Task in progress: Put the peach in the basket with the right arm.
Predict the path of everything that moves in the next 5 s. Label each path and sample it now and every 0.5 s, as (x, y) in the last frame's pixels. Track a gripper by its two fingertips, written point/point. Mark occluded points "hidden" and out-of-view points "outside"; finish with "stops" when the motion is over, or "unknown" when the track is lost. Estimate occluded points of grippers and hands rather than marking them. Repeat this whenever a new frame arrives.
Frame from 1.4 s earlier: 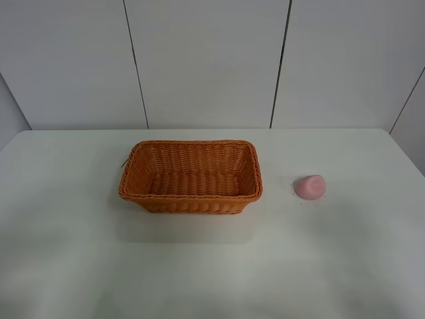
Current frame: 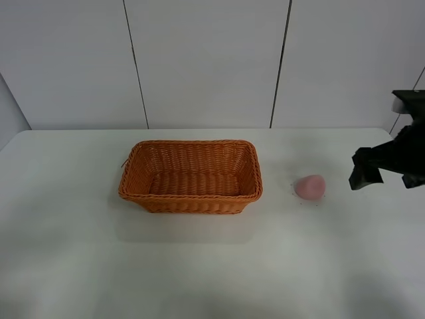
pink peach: (310, 187) (310, 187) (310, 187) (310, 187) (310, 187) (312, 162) (316, 119) (278, 113) (223, 140) (198, 169) (199, 182)
black robot gripper: (353, 189)/(407, 188) (314, 169)/(355, 167) (295, 179)/(333, 175) (291, 188)/(328, 185) (302, 191)/(321, 185) (308, 165)/(322, 159) (312, 122)/(328, 115) (274, 116)/(290, 106) (221, 143)/(233, 133) (194, 173)/(207, 162) (181, 183)/(214, 169)

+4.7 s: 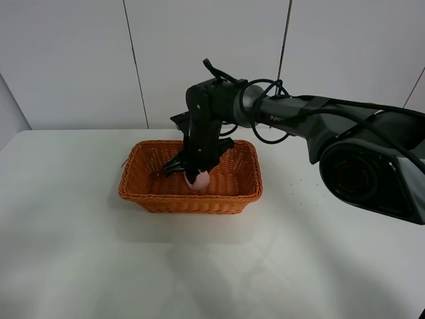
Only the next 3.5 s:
black robot gripper: (192, 183)/(206, 173) (181, 168)/(215, 154) (180, 125)/(218, 113) (253, 105)/(290, 101) (297, 98)/(334, 98) outside outside outside

